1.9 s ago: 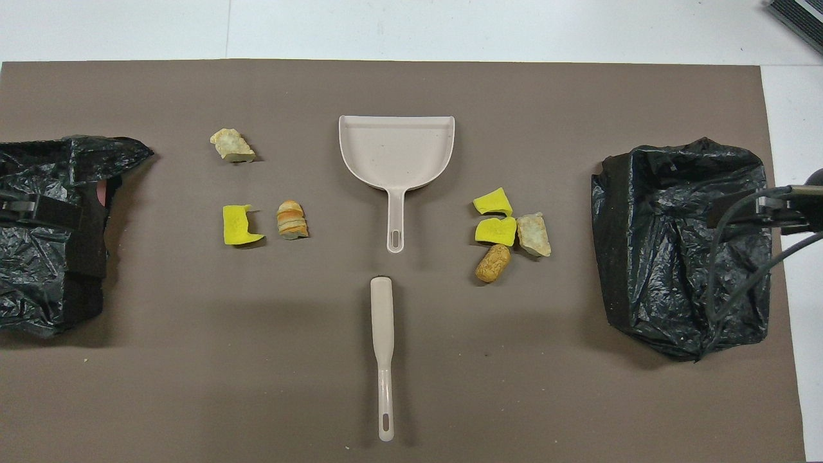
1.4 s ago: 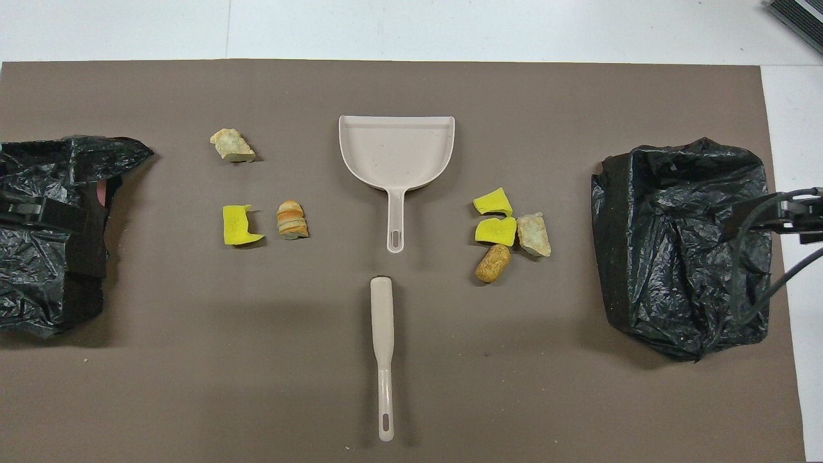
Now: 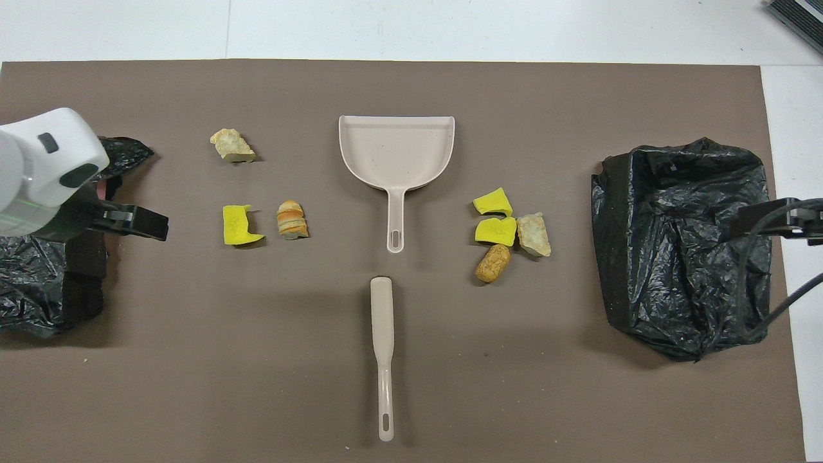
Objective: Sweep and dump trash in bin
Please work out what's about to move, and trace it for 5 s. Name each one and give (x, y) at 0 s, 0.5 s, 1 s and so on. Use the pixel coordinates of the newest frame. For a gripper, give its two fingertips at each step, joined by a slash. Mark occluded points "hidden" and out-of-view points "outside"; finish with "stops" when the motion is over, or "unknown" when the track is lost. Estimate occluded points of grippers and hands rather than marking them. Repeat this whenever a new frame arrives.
beige hand brush: (383, 356) (383, 356) (383, 356) (383, 356) (383, 356) (383, 356) (383, 356) (386, 359) (373, 361) (316, 308) (255, 247)
robot's left gripper: (164, 232)/(100, 223) (257, 252)/(197, 247) (333, 291)/(278, 288) (385, 341)/(334, 339) (405, 370)/(356, 368) (406, 377)/(359, 377) (401, 381)/(367, 382) (396, 386)/(382, 388) (387, 391)/(373, 394) (334, 334)/(319, 339) (274, 280)/(260, 284)
robot's right gripper: (807, 236)/(734, 228) (806, 236)/(733, 229) (805, 236)/(732, 229) (805, 236)/(732, 229) (805, 237)/(732, 230) (804, 236)/(731, 230) (804, 236)/(731, 230) (804, 236)/(731, 230) (804, 236)/(731, 230) (804, 236)/(731, 230) (767, 233)/(696, 230)

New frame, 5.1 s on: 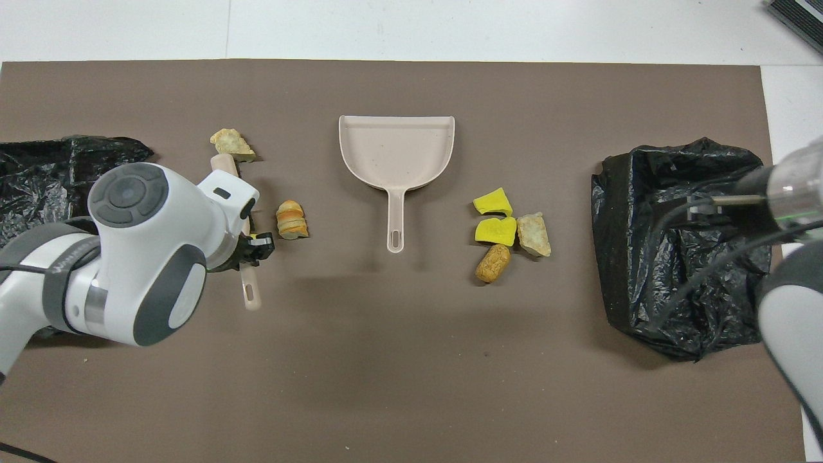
beige dustpan: (396, 167) (396, 167) (396, 167) (396, 167) (402, 166) (398, 172) (402, 212) (399, 243) (401, 250) stops
beige hand brush: (238, 230) (202, 190) (192, 157) (196, 151) (195, 149) (192, 137) (199, 144) (214, 177) (233, 212) (209, 221) (179, 257)
pale bread chunk: (233, 145) (233, 145) (233, 145) (233, 145) (234, 147) (236, 148) (236, 154) (242, 181) (266, 219) (273, 228) (277, 228)
L-shaped yellow sponge piece: hidden (240, 225) (240, 225) (240, 225) (240, 225) (240, 225) (240, 225) (241, 230) (242, 251) (244, 256) (250, 257)
robot's left gripper: (257, 261)/(242, 265) (215, 221)/(200, 223) (198, 189)/(184, 190) (199, 184)/(186, 181) (183, 182)/(172, 175) (178, 165)/(167, 156) (181, 167)/(171, 158) (187, 201)/(178, 192) (216, 241)/(207, 232) (195, 250)/(182, 244) (170, 286)/(155, 285)
robot's right gripper: (725, 224)/(657, 223) (522, 211)/(467, 205) (430, 221)/(381, 212) (421, 220)/(377, 215) (407, 221)/(391, 220) (423, 209)/(407, 214) (465, 251)/(454, 265) (465, 263)/(457, 279) stops

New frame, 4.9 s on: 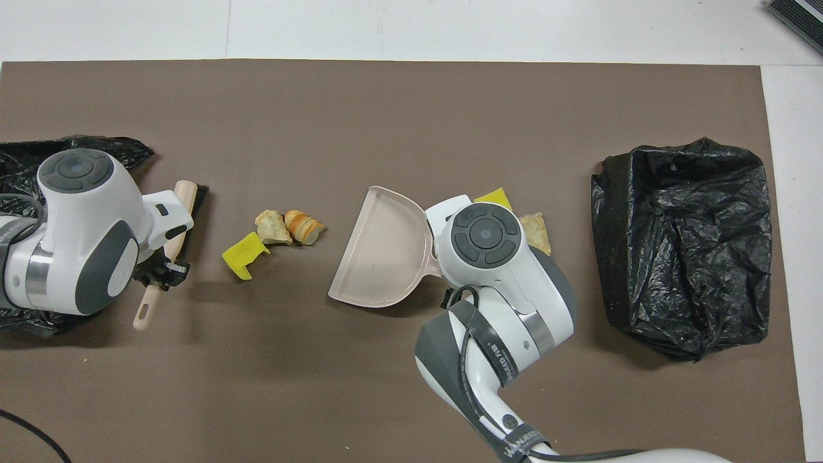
beige dustpan: (399, 252) (396, 252) (395, 252) (395, 252) (395, 252) (419, 234) (492, 209) (627, 202) (749, 227) (744, 252) (762, 255)
beige hand brush: (168, 253) (232, 276) (303, 304) (352, 320) (326, 295) (317, 316) (341, 354) (342, 367) stops
pale bread chunk: (273, 228) (298, 229) (346, 246) (397, 265) (396, 260) (420, 242) (491, 221) (626, 216) (739, 240) (705, 255) (687, 261)
L-shaped yellow sponge piece: (244, 256) (282, 262) (333, 276) (380, 289) (376, 285) (394, 264) (459, 237) (589, 229) (709, 262) (690, 292) (676, 296)
striped croissant piece: (304, 228) (324, 220) (350, 221) (372, 229) (372, 229) (398, 207) (471, 180) (604, 173) (705, 200) (672, 221) (663, 223)
robot's left gripper: (165, 283)/(151, 280) (222, 299)/(208, 298) (308, 334)/(295, 332) (359, 354)/(345, 351) (328, 320)/(313, 318) (320, 349)/(304, 351) (357, 386)/(343, 389) (356, 382)/(326, 388) (333, 310)/(284, 320) (281, 227)/(232, 236) (179, 202)/(126, 203)
robot's right gripper: (462, 268)/(456, 283) (459, 268)/(453, 283) (459, 268)/(453, 283) (459, 269)/(453, 284) (458, 269)/(452, 284) (481, 256)/(473, 271) (559, 243)/(548, 258) (718, 243)/(706, 259) outside outside outside

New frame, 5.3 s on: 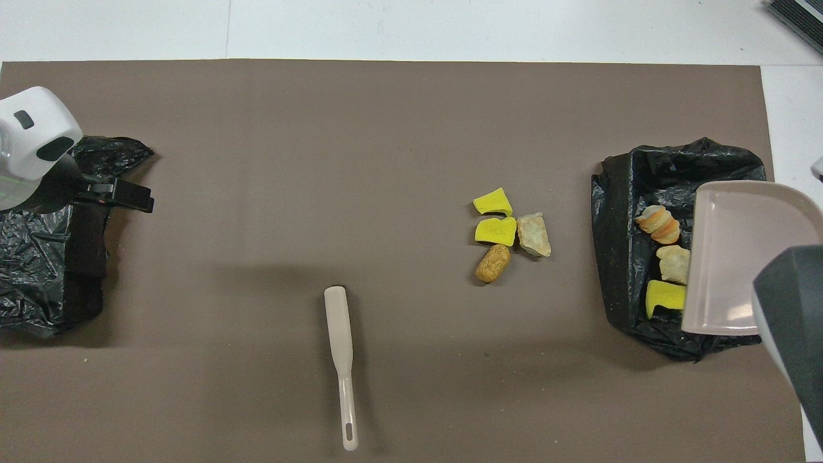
beige dustpan: (772, 257) (704, 235) (636, 214) (568, 192) (539, 163) (493, 151) (396, 163) (350, 157) stops
robot's left gripper: (147, 204)/(88, 200) (114, 224)/(46, 217) (94, 226)/(25, 221) (94, 226)/(24, 221) (94, 226)/(24, 221) (94, 226)/(24, 221) (94, 226)/(24, 221) (94, 226)/(24, 221) (94, 226)/(24, 221) (98, 225)/(28, 220) (217, 204)/(154, 193)
robot's right gripper: outside (654, 251)/(636, 265) (654, 251)/(636, 265) (621, 249)/(602, 260) (577, 213)/(559, 222) (531, 201)/(513, 207) (406, 218)/(388, 219) (364, 211)/(348, 211) (376, 198)/(331, 200) (394, 271)/(341, 279) (382, 387)/(332, 407)

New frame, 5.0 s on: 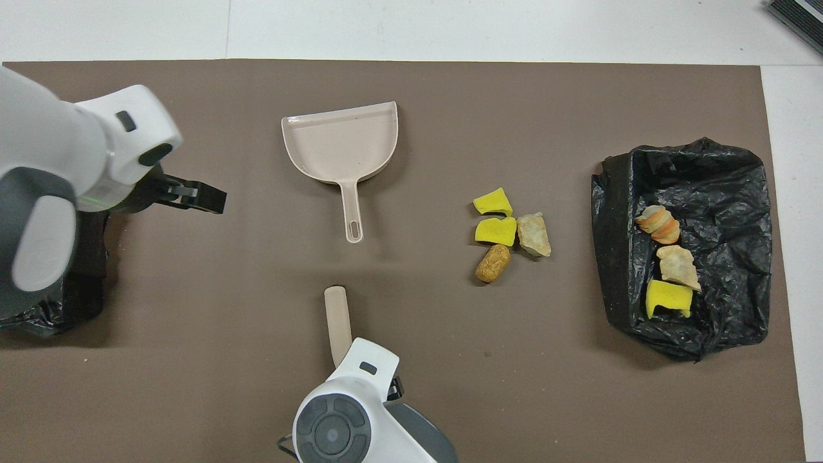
beige dustpan: (345, 159) (345, 159) (345, 159) (347, 158) (339, 147) (301, 139) (283, 154) (307, 205) (347, 240) (373, 260) (378, 261)
beige hand brush: (342, 367) (342, 367) (342, 367) (348, 363) (356, 355) (398, 333) (509, 265) (565, 248) (519, 254) (467, 261) (446, 251)
yellow sponge wedge: (492, 202) (492, 202) (492, 202) (492, 202) (492, 202) (492, 202) (492, 202) (492, 202) (466, 198) (433, 195) (416, 191)
yellow sponge chunk: (495, 232) (495, 232) (495, 232) (495, 232) (495, 232) (495, 232) (495, 232) (495, 232) (456, 235) (409, 238) (378, 238)
pale bread wedge: (534, 234) (534, 234) (534, 234) (534, 234) (534, 234) (534, 234) hidden (534, 234) (491, 234) (441, 236) (411, 236)
brown nugget: (492, 264) (492, 264) (492, 264) (492, 264) (492, 264) (492, 264) (492, 264) (492, 264) (477, 266) (444, 273) (415, 278)
robot's left gripper: (214, 204)/(152, 193) (340, 193)/(288, 192) (368, 191)/(320, 193) (366, 198)/(345, 199) (347, 189)/(330, 189) (279, 184)/(263, 176) (236, 190)/(226, 176) (249, 227)/(244, 211) (296, 262)/(293, 245) (321, 281)/(319, 265) (326, 279)/(323, 263)
robot's right gripper: (382, 387)/(332, 406) (380, 390)/(332, 408) (373, 386)/(331, 401) (362, 385)/(349, 390) (370, 377)/(356, 381) (409, 360)/(394, 363) (517, 284)/(503, 285) (581, 264)/(567, 266) (542, 277)/(529, 279) (478, 283)/(466, 284) (446, 281)/(433, 283)

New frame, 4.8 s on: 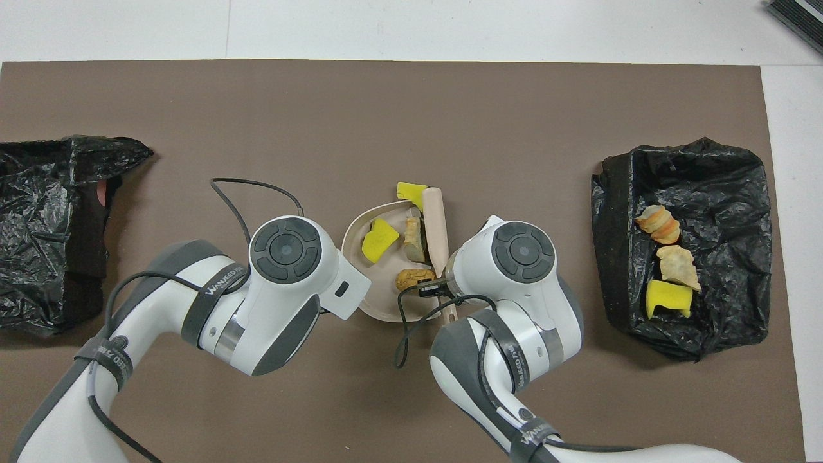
beige dustpan: (377, 262) (379, 259) (357, 247) (352, 246) (363, 248) (353, 237) (321, 209) (245, 181) (154, 193) (34, 212) (0, 219)
beige hand brush: (441, 264) (451, 234) (490, 209) (463, 230) (421, 255) (433, 275) (427, 318) (404, 340) (386, 347) stops
yellow sponge wedge: (413, 194) (420, 188) (427, 195) (421, 202) (386, 224) (382, 215) (352, 190) (279, 163) (191, 178) (63, 199) (6, 207)
yellow sponge chunk: (379, 239) (376, 237) (352, 228) (341, 230) (343, 236) (337, 230) (306, 204) (227, 176) (139, 184) (33, 198) hidden
pale bread wedge: (413, 238) (408, 233) (384, 219) (372, 218) (369, 231) (362, 220) (330, 192) (254, 165) (164, 175) (60, 190) hidden
brown nugget: (415, 279) (415, 277) (394, 262) (388, 260) (389, 269) (380, 258) (350, 233) (271, 209) (177, 222) (49, 244) (0, 251)
robot's left gripper: (323, 282)/(320, 266) (326, 277)/(323, 261) (303, 269)/(299, 253) (300, 274)/(294, 259) (313, 275)/(308, 259) (309, 269)/(305, 254) (268, 238)/(263, 222) (180, 208)/(176, 190) (75, 216)/(73, 197) outside outside
robot's right gripper: (450, 287)/(438, 289) (464, 264)/(451, 267) (525, 224)/(514, 231) (480, 251)/(469, 257) (438, 278)/(426, 283) (459, 293)/(444, 294) (438, 350)/(424, 350) (413, 370)/(399, 371) (392, 373)/(379, 373) (395, 362)/(360, 363) (466, 259)/(417, 250)

